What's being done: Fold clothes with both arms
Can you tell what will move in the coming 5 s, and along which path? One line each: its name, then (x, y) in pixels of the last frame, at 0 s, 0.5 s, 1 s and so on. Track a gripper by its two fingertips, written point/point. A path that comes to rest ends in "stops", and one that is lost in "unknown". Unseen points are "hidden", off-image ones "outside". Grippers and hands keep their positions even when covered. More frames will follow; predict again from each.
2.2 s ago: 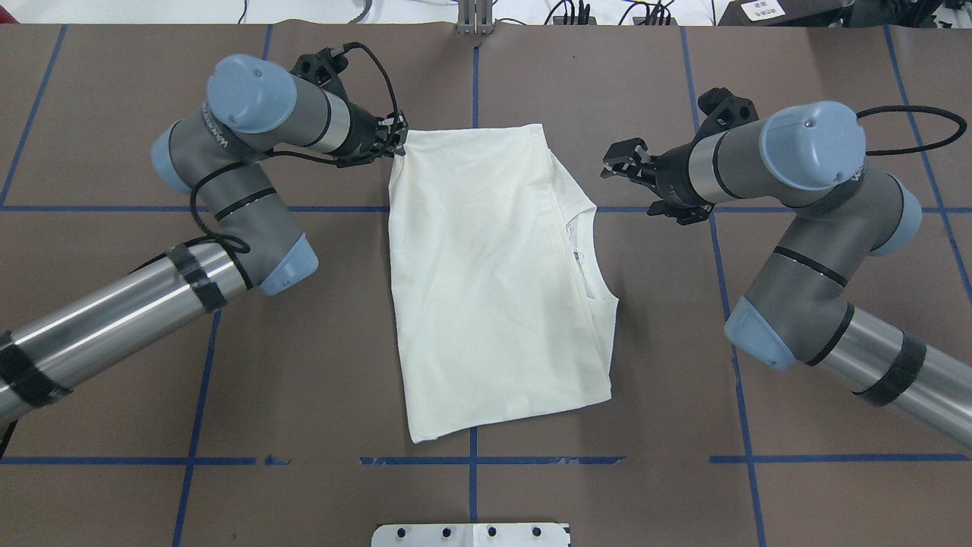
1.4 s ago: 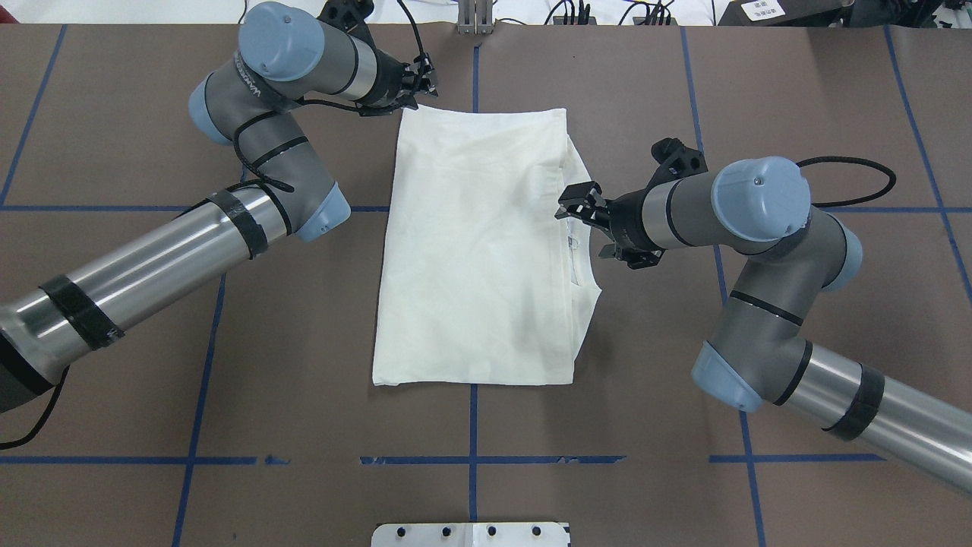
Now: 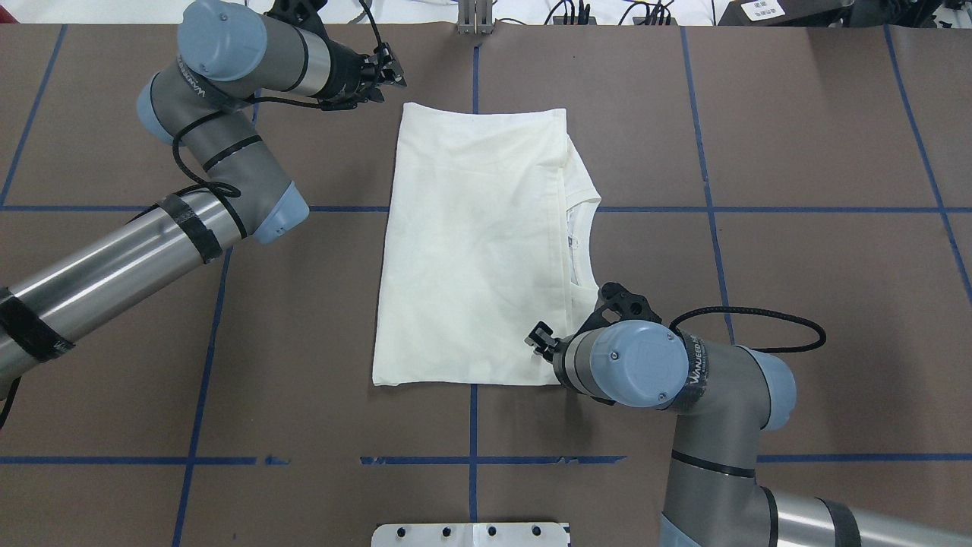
white T-shirt: (484, 251) (484, 251) (485, 252) (490, 256) (496, 262) (497, 263) (497, 263) (498, 268) (503, 310) (509, 320) (514, 292)
robot's left gripper: (384, 96)/(404, 82) (383, 96)/(404, 82) (383, 97)/(403, 83) (396, 145)/(415, 128) (387, 316)/(410, 299) (392, 394)/(416, 375) (392, 406)/(413, 388) (408, 399)/(409, 399) (407, 422)/(408, 421) (421, 398)/(421, 397) (433, 252)/(433, 251)
robot's right gripper: (540, 348)/(577, 378) (547, 351)/(574, 374) (559, 358)/(562, 360) (569, 359)/(572, 362) (580, 363)/(583, 366) (580, 363)/(583, 365) (579, 362)/(582, 365) (577, 362)/(580, 365) (579, 403)/(582, 406) (593, 383)/(596, 387) (585, 247)/(587, 250)

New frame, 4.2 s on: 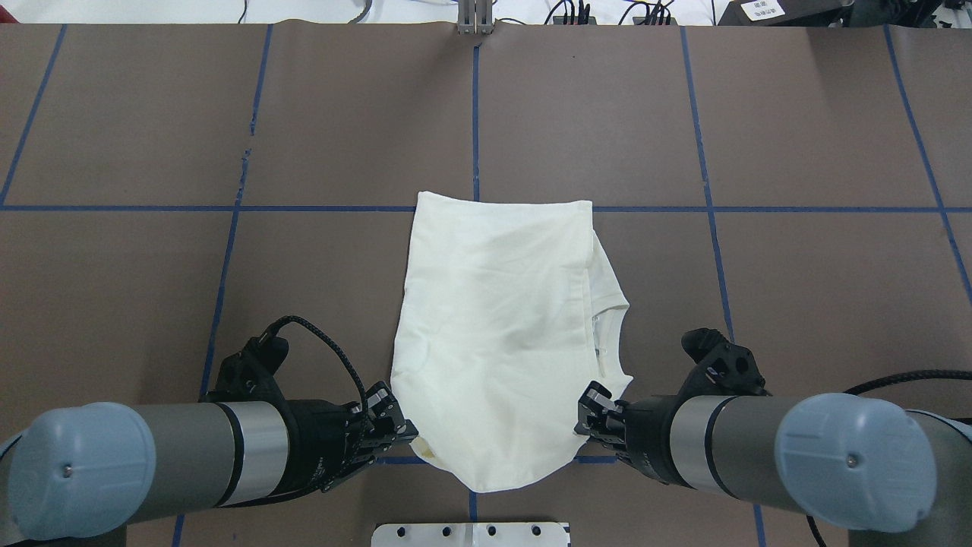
white T-shirt: (506, 336) (511, 308) (516, 280) (519, 256) (515, 242) (513, 234) stops
robot's left gripper: (412, 429)/(413, 428) (431, 327)/(432, 326) (429, 215)/(430, 215) (430, 180)/(430, 180) (409, 136)/(413, 133) (358, 108)/(396, 80) (205, 88)/(250, 78) outside/(20, 40) outside outside outside
robot's right gripper: (582, 422)/(585, 425) (599, 319)/(601, 322) (583, 217)/(585, 220) (572, 186)/(574, 189) (592, 141)/(610, 159) (627, 100)/(668, 137) (744, 83)/(791, 111) (923, 67)/outside (918, 112)/(970, 118) (918, 124)/(970, 127) (905, 152)/(961, 152)

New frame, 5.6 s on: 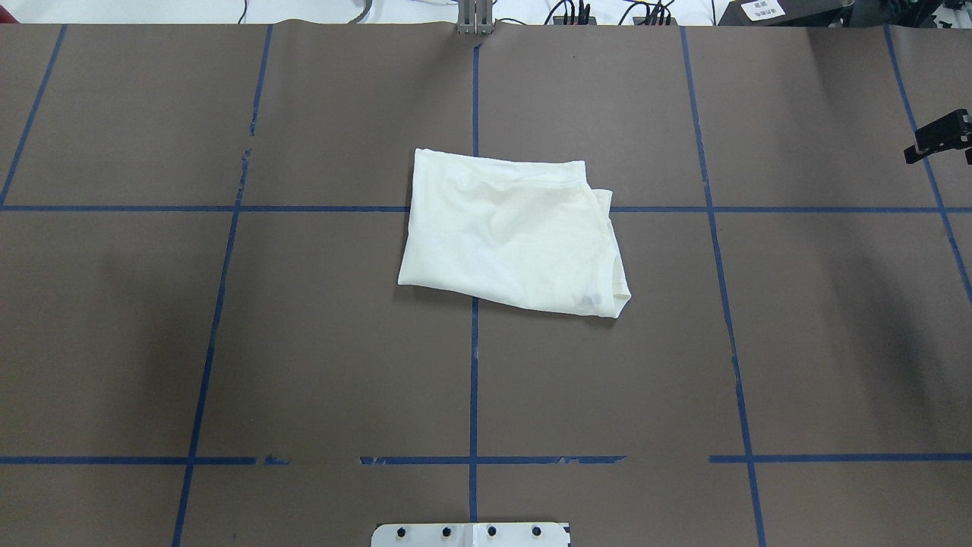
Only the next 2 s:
robot's right gripper: (910, 158)/(966, 158) (912, 157)/(970, 156) (896, 144)/(953, 143) (877, 129)/(932, 128) (870, 122)/(926, 121)

